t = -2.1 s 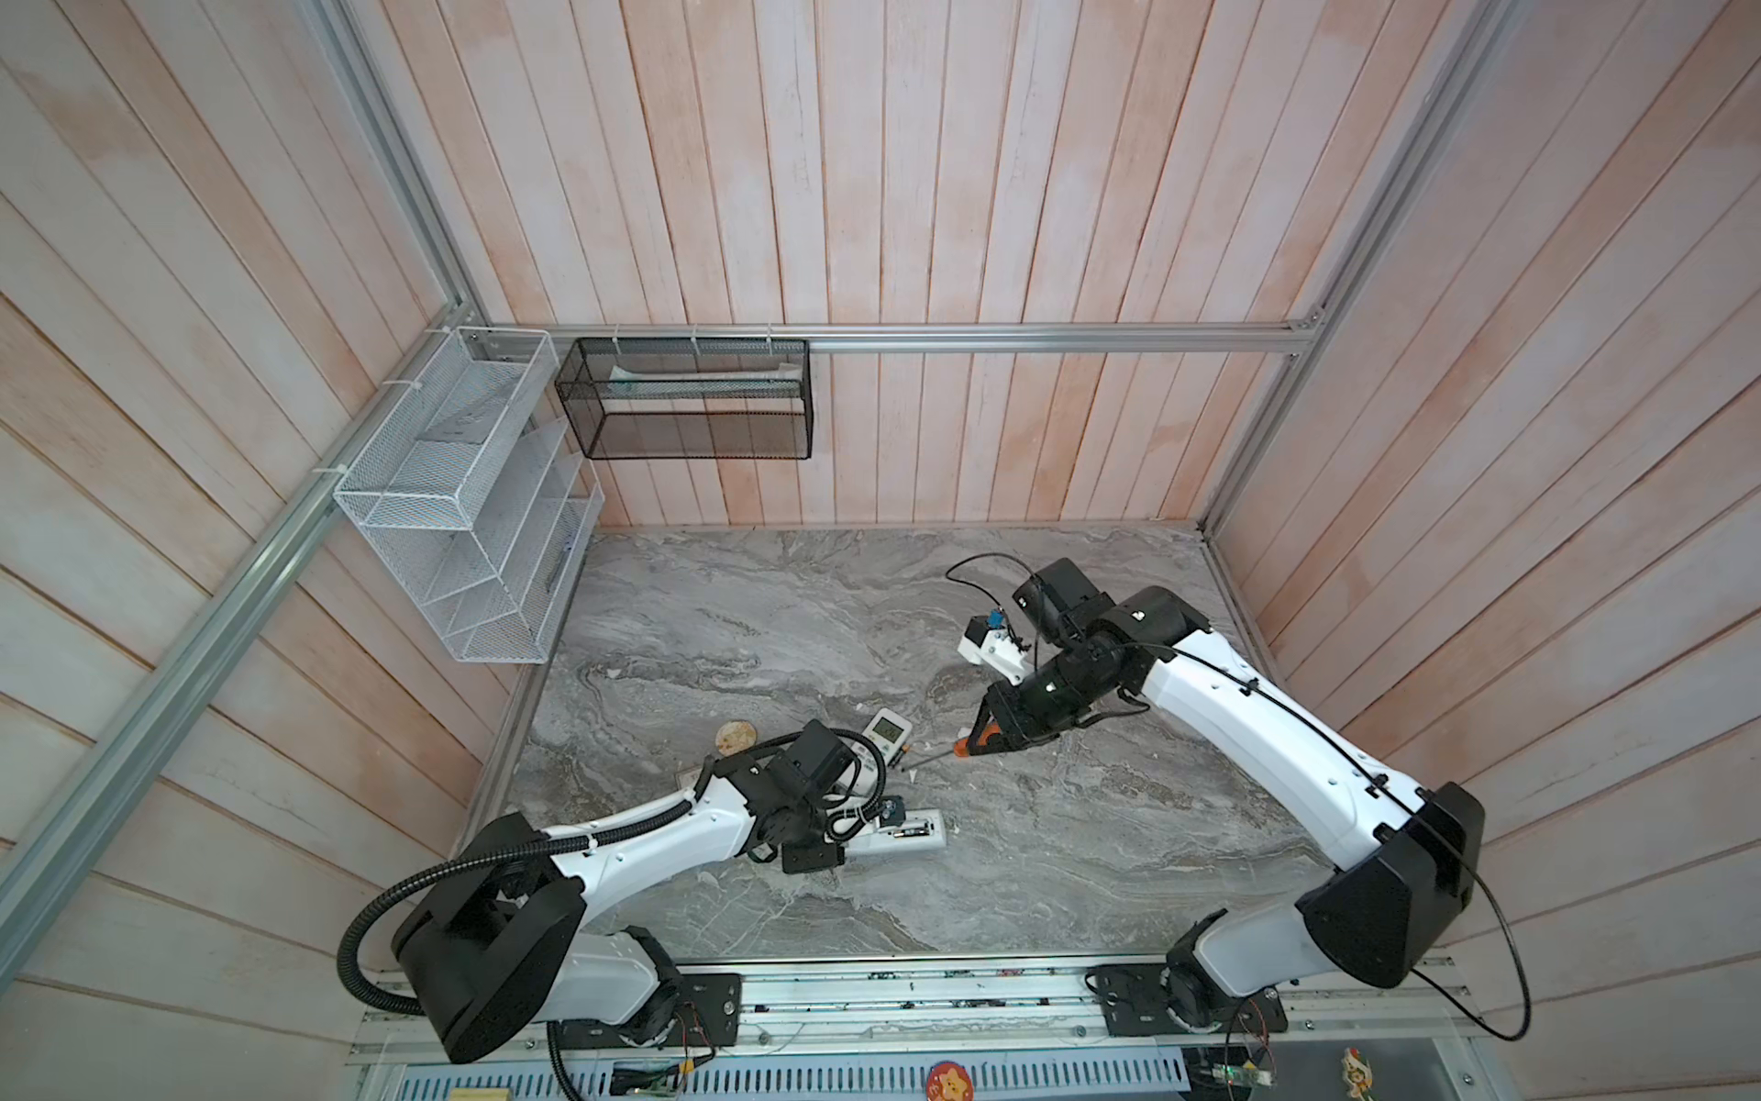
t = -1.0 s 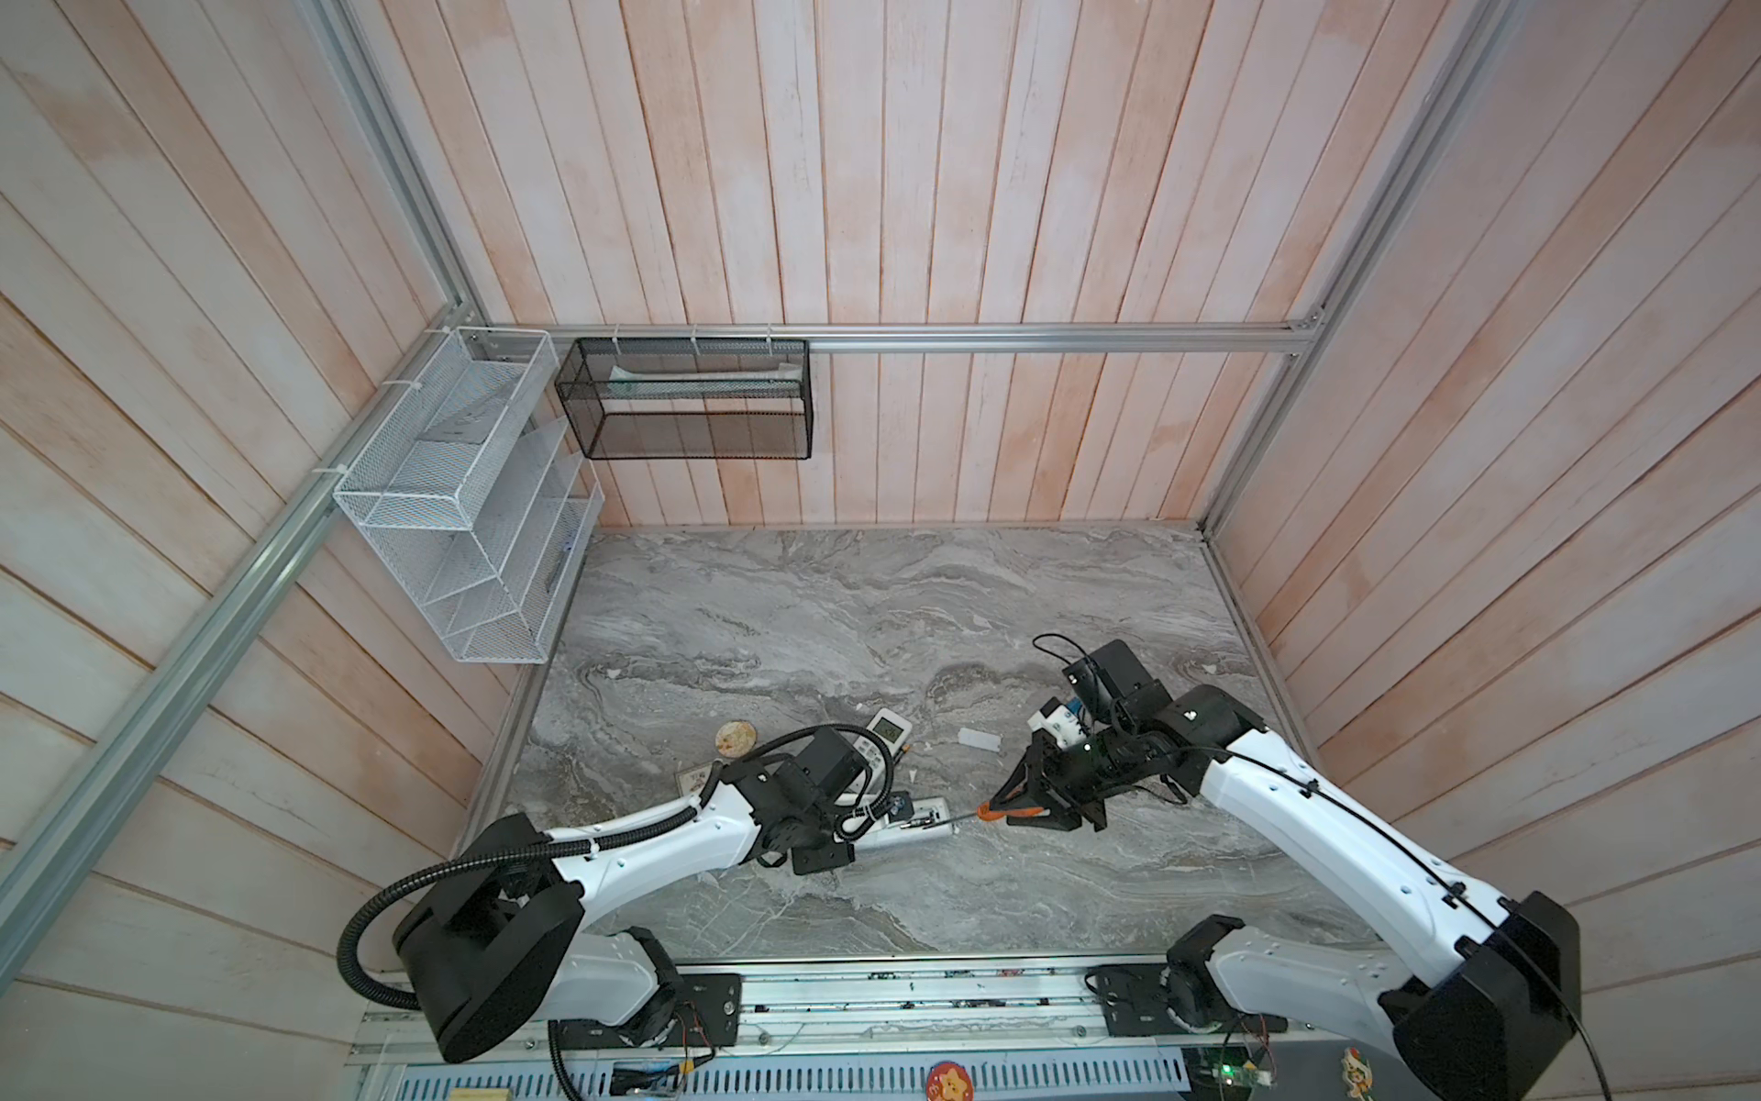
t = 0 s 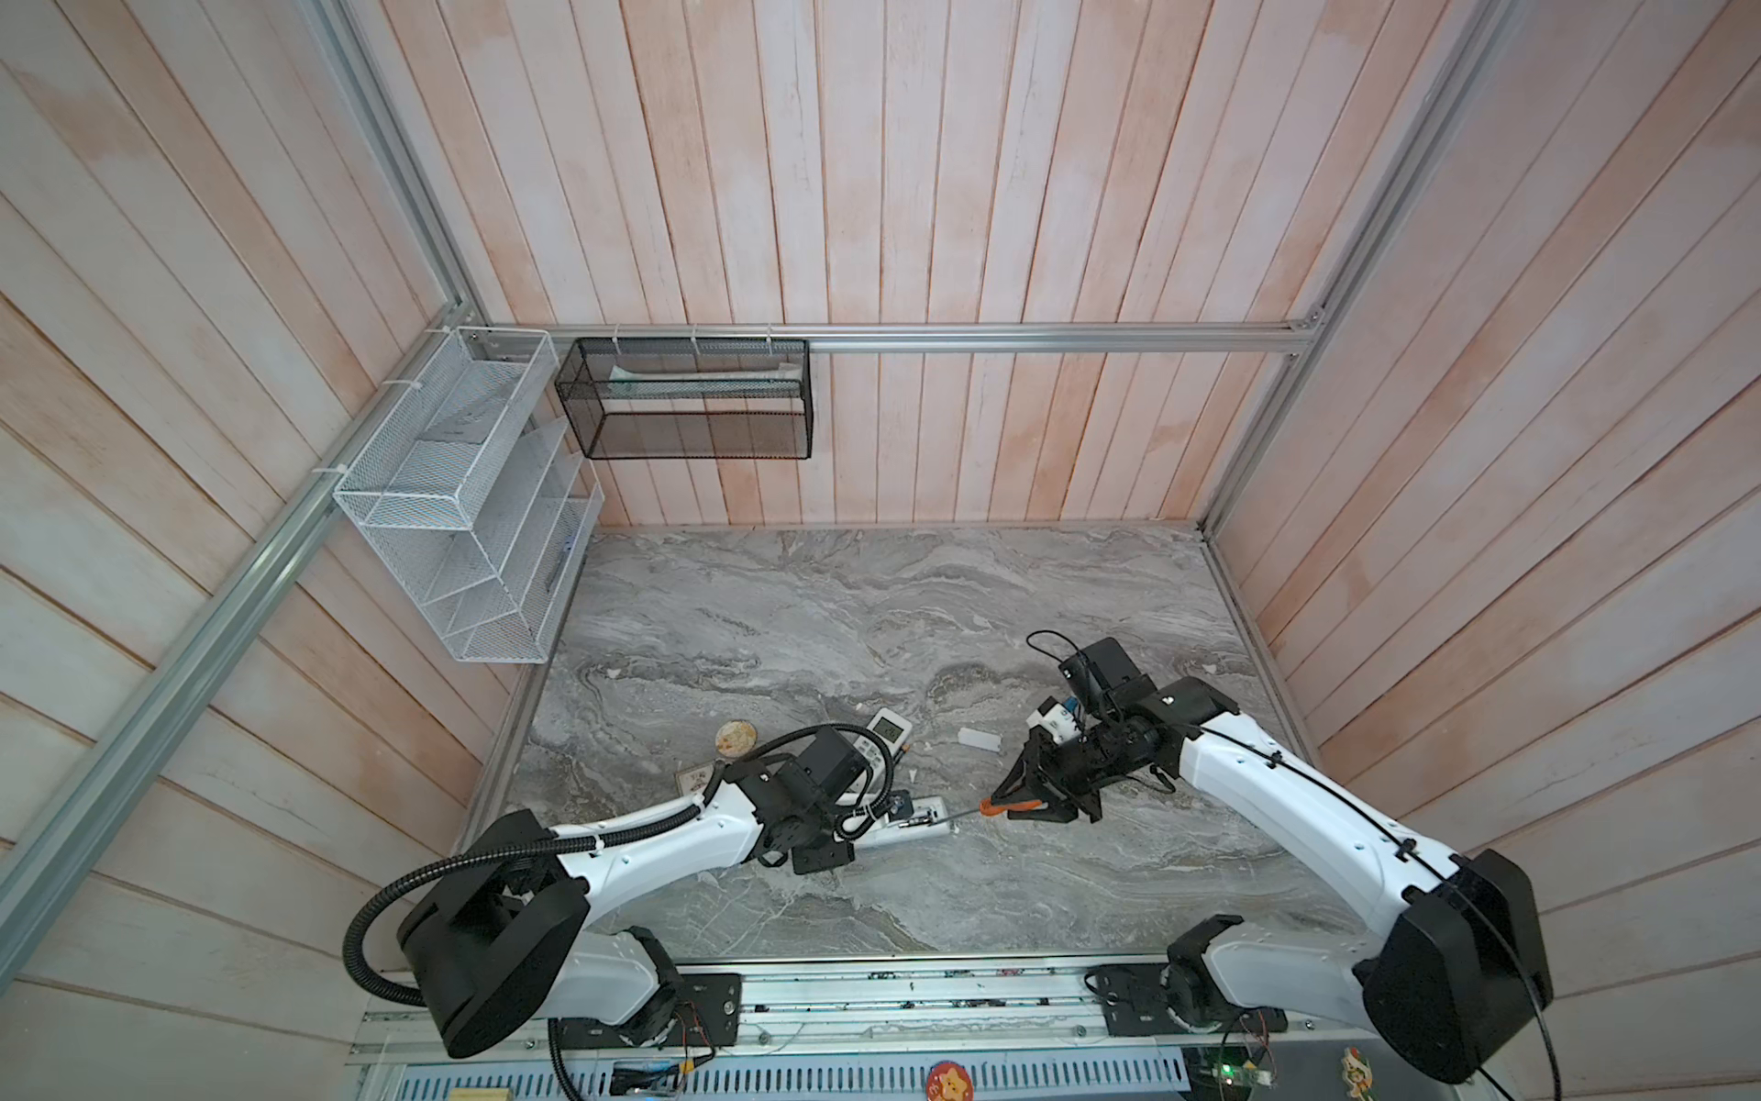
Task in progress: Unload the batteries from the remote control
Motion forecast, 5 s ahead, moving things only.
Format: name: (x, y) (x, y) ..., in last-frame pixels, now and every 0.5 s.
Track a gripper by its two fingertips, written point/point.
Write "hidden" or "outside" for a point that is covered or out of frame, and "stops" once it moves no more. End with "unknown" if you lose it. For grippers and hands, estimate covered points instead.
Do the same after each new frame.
long white remote control: (880, 831) (881, 831) (884, 831) (889, 833) (898, 837) (902, 839) (903, 840) (905, 840) (912, 836) stops
robot's left gripper: (839, 815)/(844, 852) (838, 818)/(844, 854) (840, 819)/(847, 855) (843, 830)/(853, 863) (851, 846)/(864, 873) (872, 834)/(873, 835) (879, 833)/(880, 834) (870, 825)/(903, 882) (891, 824)/(908, 854) stops

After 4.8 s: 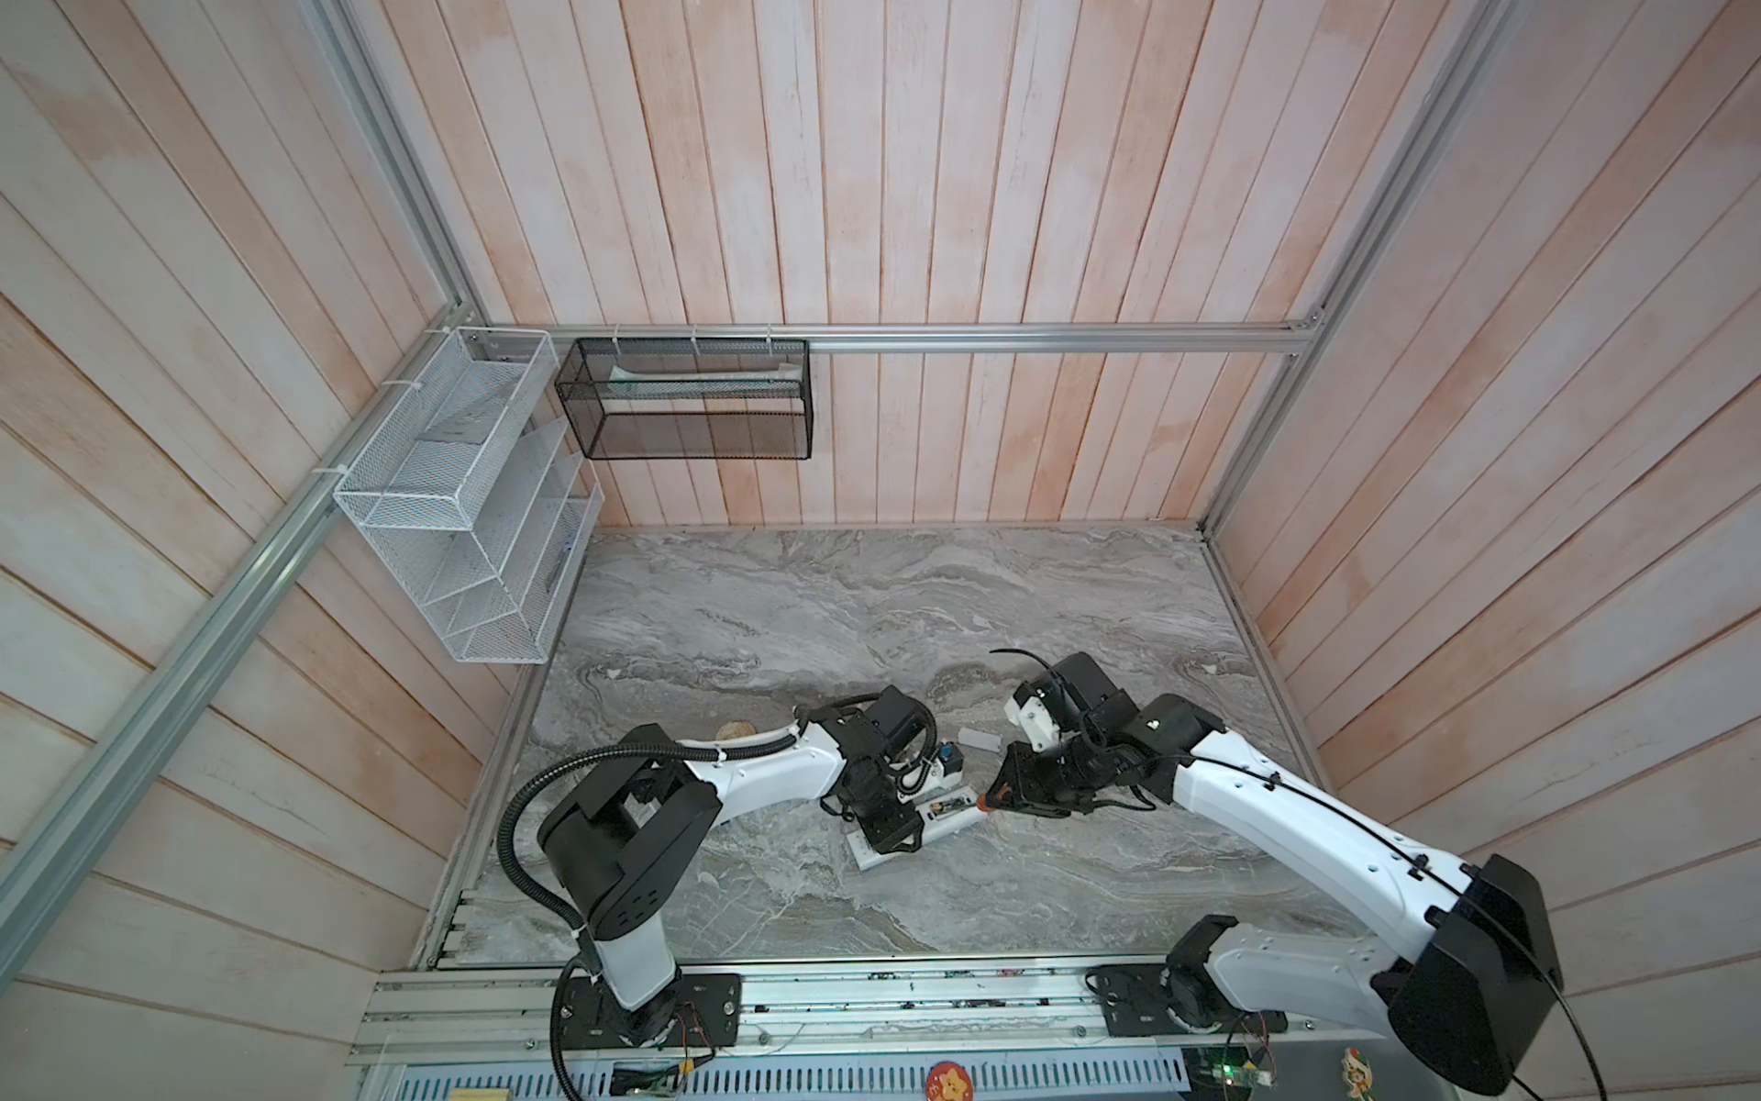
orange-handled screwdriver: (993, 804) (1003, 804) (1013, 804) (1048, 783) (1082, 761) (1101, 741) (1096, 722) (1072, 695) (1028, 661) (1036, 678) (1035, 677)
small black battery: (952, 809) (962, 817) (971, 826) (995, 805) (1018, 783) (1037, 769) (1049, 764) (1063, 759) stops
robot's left gripper: (899, 824)/(914, 851) (908, 827)/(923, 852) (921, 849)/(936, 868) (911, 875)/(927, 881) (888, 843)/(906, 859) (886, 812)/(913, 848) (869, 780)/(912, 831) (848, 670)/(896, 655) (929, 644)/(945, 603) (909, 662)/(930, 617) (846, 691)/(872, 647)
robot's right gripper: (990, 799)/(1006, 801) (995, 795)/(1011, 797) (1006, 792)/(1022, 795) (1013, 774)/(1029, 777) (1037, 731)/(1052, 737) (1095, 756)/(1111, 765) (1095, 768)/(1110, 777) (1071, 686)/(1083, 692) (1017, 660)/(1026, 660) (1046, 685)/(1061, 686) (1029, 682)/(1043, 682)

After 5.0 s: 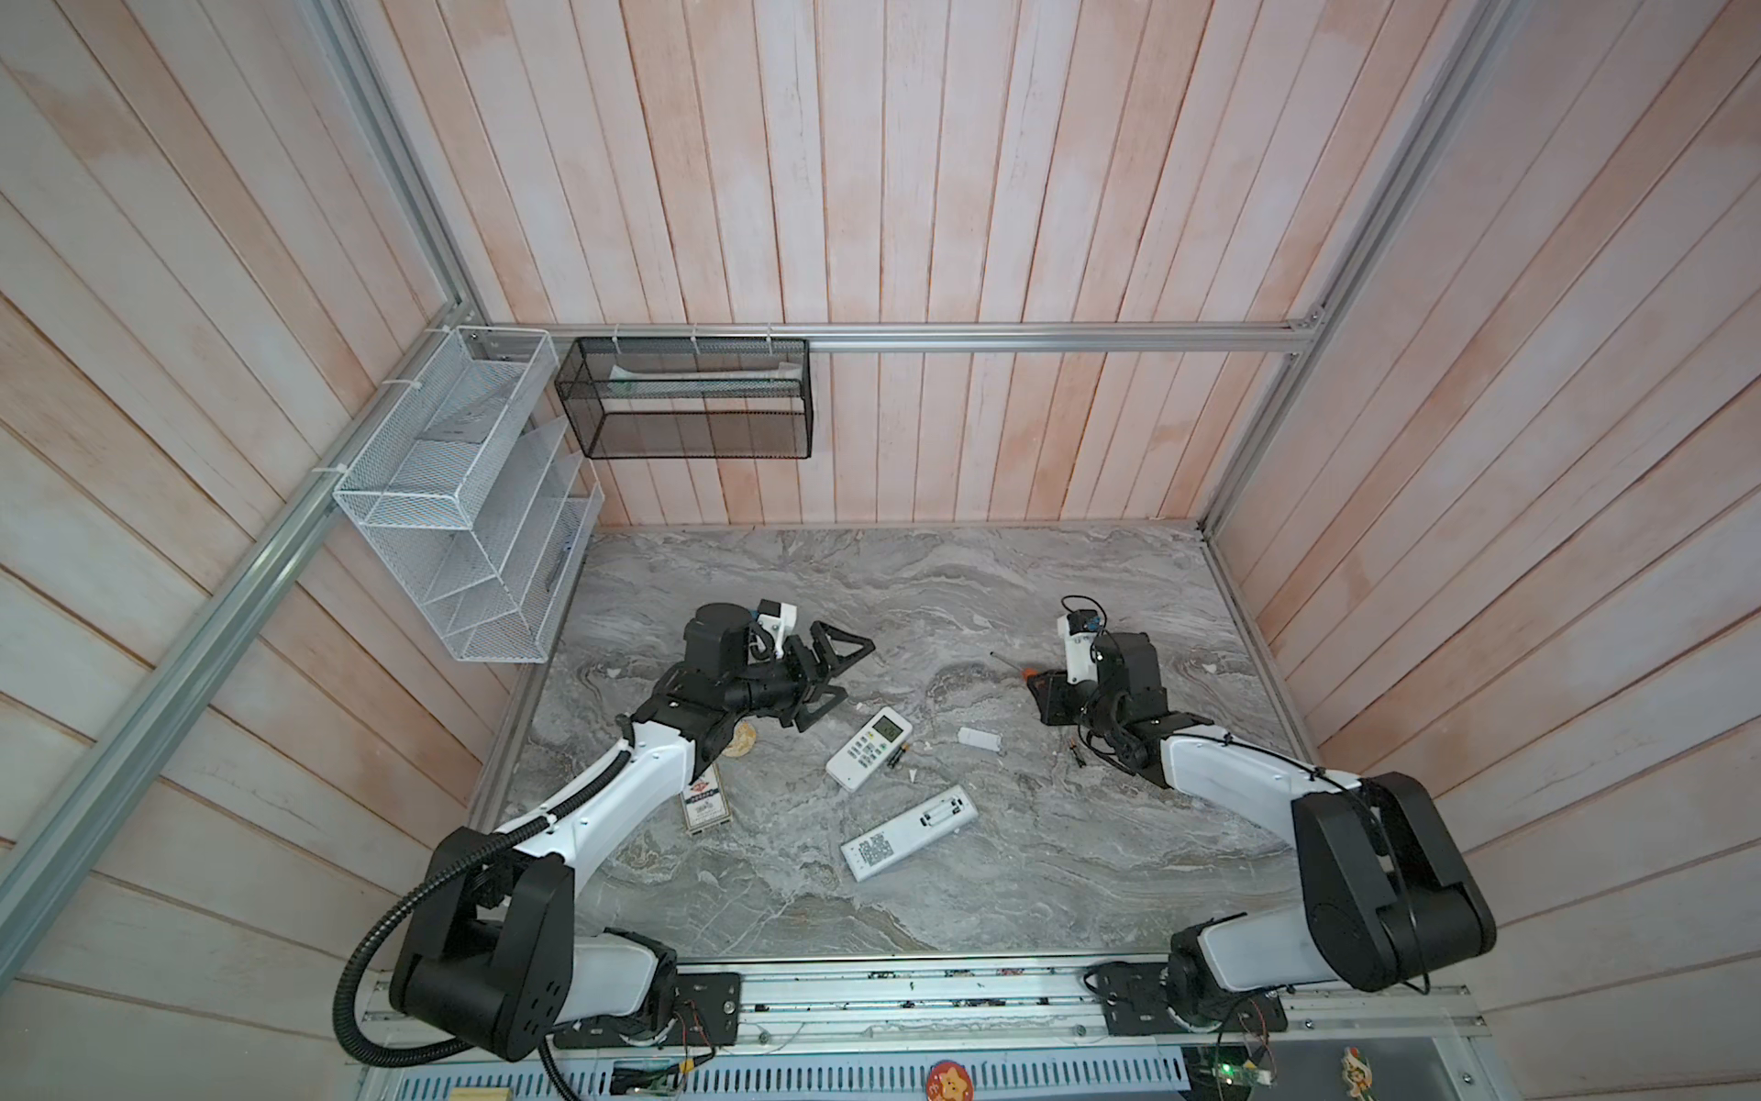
short white remote with display: (870, 749) (870, 749) (870, 749) (870, 749) (870, 749) (870, 749) (870, 749) (866, 749) (863, 731) (893, 670) (923, 625)
robot's left gripper: (846, 691)/(872, 647) (827, 710)/(854, 664) (826, 711)/(853, 666) (815, 706)/(854, 670) (816, 717)/(878, 729) (833, 738)/(883, 771) (838, 742)/(878, 772) (842, 752)/(871, 773) (835, 751)/(865, 768) (879, 680)/(903, 676) (920, 648)/(928, 633)
robot's right gripper: (1029, 682)/(1043, 682) (1018, 679)/(1032, 679) (1013, 712)/(1040, 712) (1030, 618)/(1086, 624) (1042, 574)/(1088, 581) (1043, 600)/(1088, 611) (1045, 602)/(1090, 614) (1046, 600)/(1090, 616) (1047, 601)/(1090, 618) (1007, 616)/(1038, 632) (956, 606)/(969, 620)

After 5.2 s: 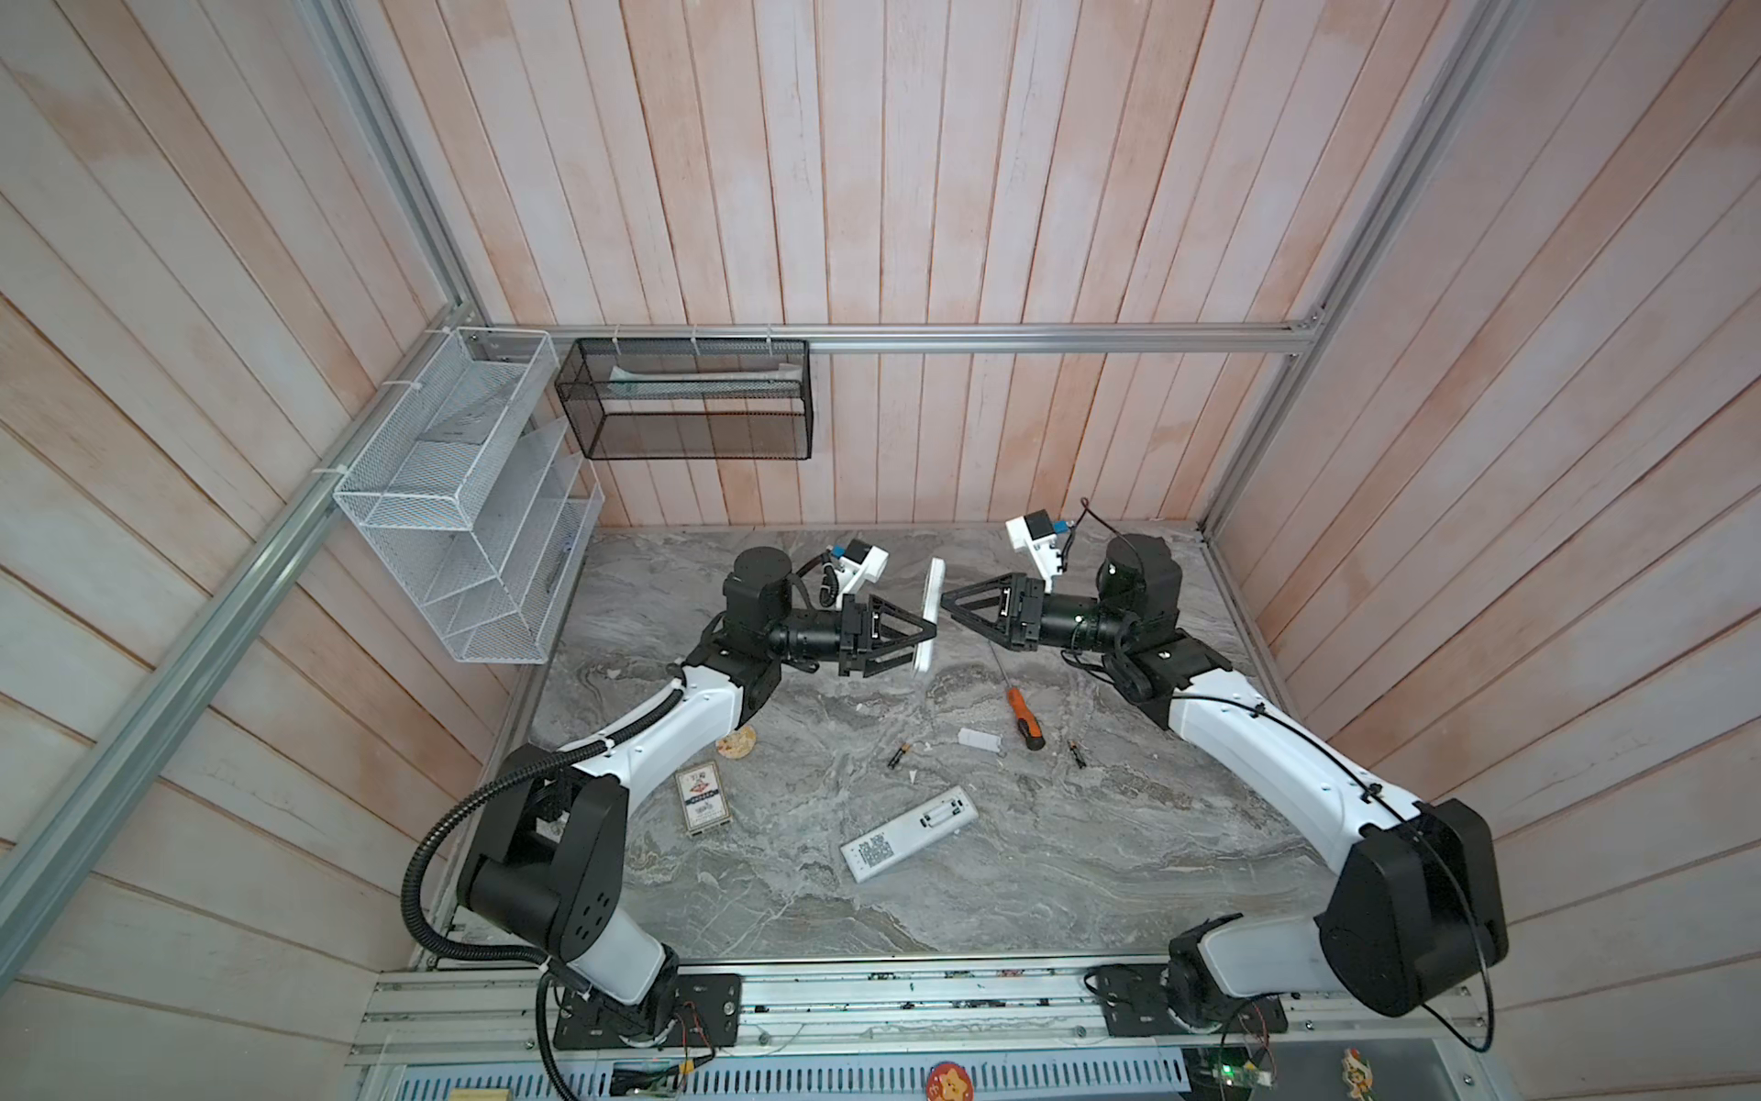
short white remote with display: (930, 614) (933, 617) (932, 618) (926, 634) (917, 683) (908, 721) (896, 723) (886, 723) (887, 721) (889, 719) (889, 679)
white square battery cover: hidden hidden hidden hidden hidden (931, 749) (920, 749) (911, 748) (914, 743) (916, 739) (921, 694)
robot's left gripper: (927, 647)/(934, 632) (932, 651)/(937, 636) (931, 649)/(936, 636) (900, 663)/(910, 640) (864, 674)/(875, 652) (855, 708)/(867, 688) (856, 706)/(865, 691) (858, 704)/(863, 696) (858, 708)/(862, 703) (859, 711)/(862, 706) (856, 665)/(858, 657)
robot's right gripper: (943, 600)/(952, 613) (923, 600)/(929, 610) (917, 606)/(921, 616) (912, 612)/(922, 617) (887, 698)/(911, 682) (884, 724)/(906, 699) (869, 733)/(889, 705) (861, 737)/(882, 708) (865, 740)/(890, 704) (881, 707)/(929, 669) (962, 670)/(994, 695)

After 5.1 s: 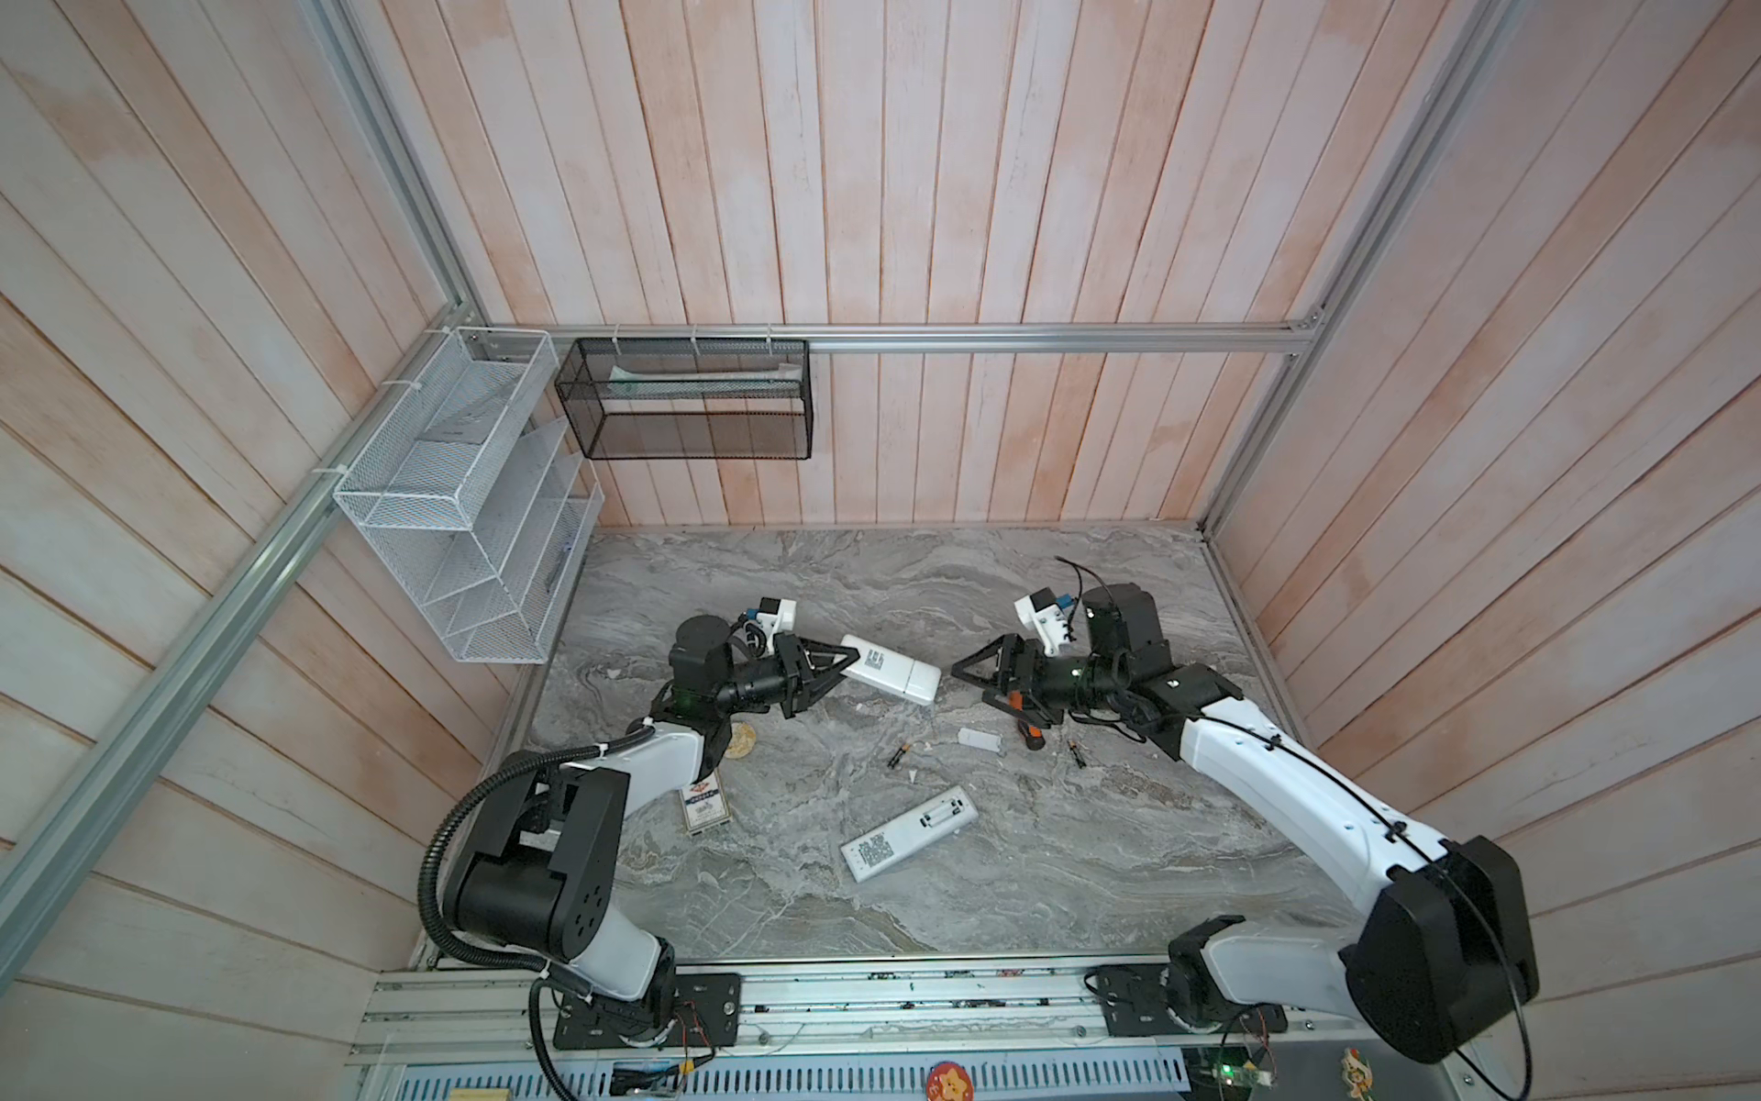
white square battery cover: (922, 683) (924, 683) (927, 683) (929, 683) (930, 683) (930, 683) (930, 682) (930, 679) (932, 675) (962, 674) (1000, 706)
robot's right gripper: (954, 670)/(982, 695) (926, 662)/(949, 683) (922, 663)/(939, 680) (922, 668)/(932, 678) (928, 666)/(935, 674) (928, 668)/(938, 680) (933, 668)/(942, 679) (936, 667)/(944, 677) (936, 668)/(941, 674) (949, 657)/(951, 660) (998, 692)/(1001, 693)

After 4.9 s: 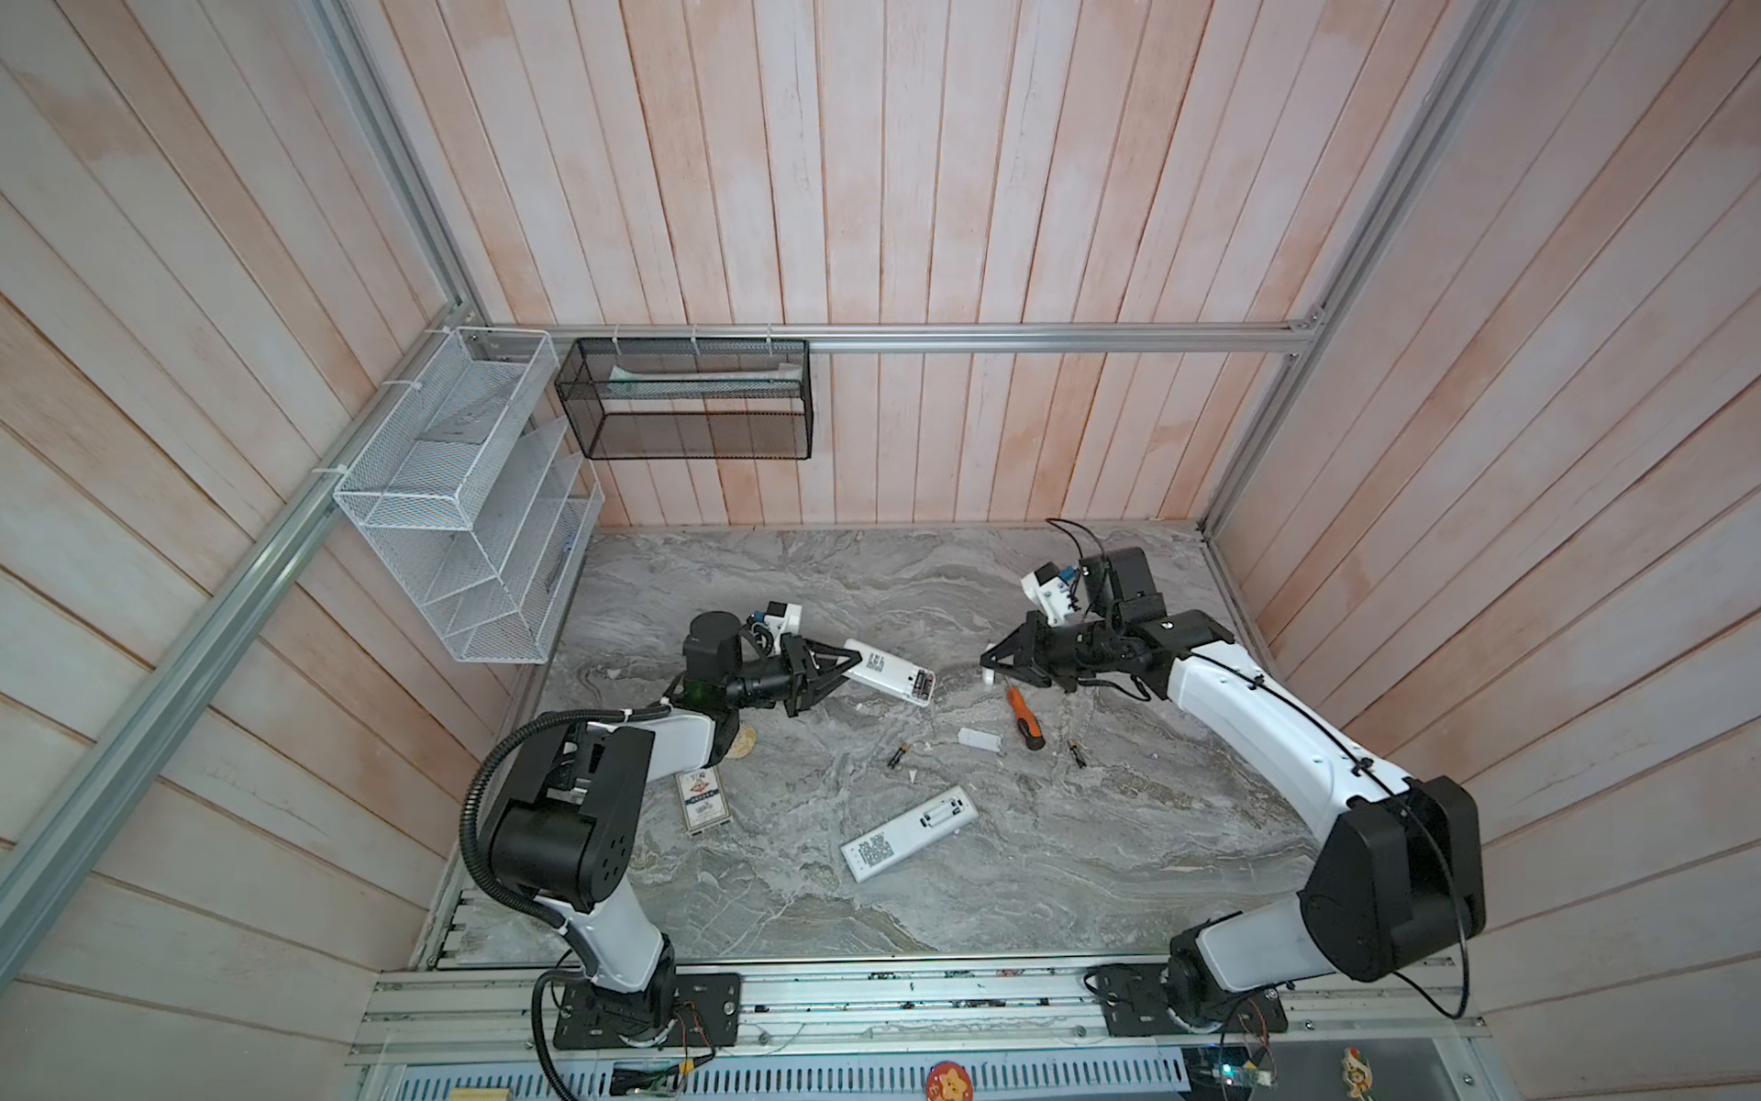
orange-handled screwdriver: (1018, 702) (1018, 702) (1018, 702) (1018, 702) (1018, 702) (1018, 702) (1018, 702) (1017, 701) (989, 673) (914, 622) (880, 658)
short white remote with display: (889, 672) (876, 695) (870, 702) (870, 702) (854, 708) (836, 716) stops
white square battery cover: (991, 674) (1028, 802) stops
robot's left gripper: (858, 665)/(860, 657) (847, 692)/(849, 684) (840, 694)/(842, 687) (838, 694)/(840, 686) (827, 703)/(829, 695) (812, 714)/(816, 700) (796, 725)/(813, 683) (777, 732)/(807, 691) (774, 685)/(802, 650) (824, 605)/(833, 582) (833, 594)/(838, 577)
robot's right gripper: (982, 661)/(985, 663) (1020, 808)/(1024, 809) (1003, 804)/(1026, 807) (992, 710)/(1035, 713) (1007, 695)/(1052, 698) (1003, 714)/(1045, 715) (1000, 721)/(1037, 722) (1010, 723)/(1027, 723) (994, 693)/(1010, 693) (912, 655)/(922, 653) (875, 682)/(888, 673)

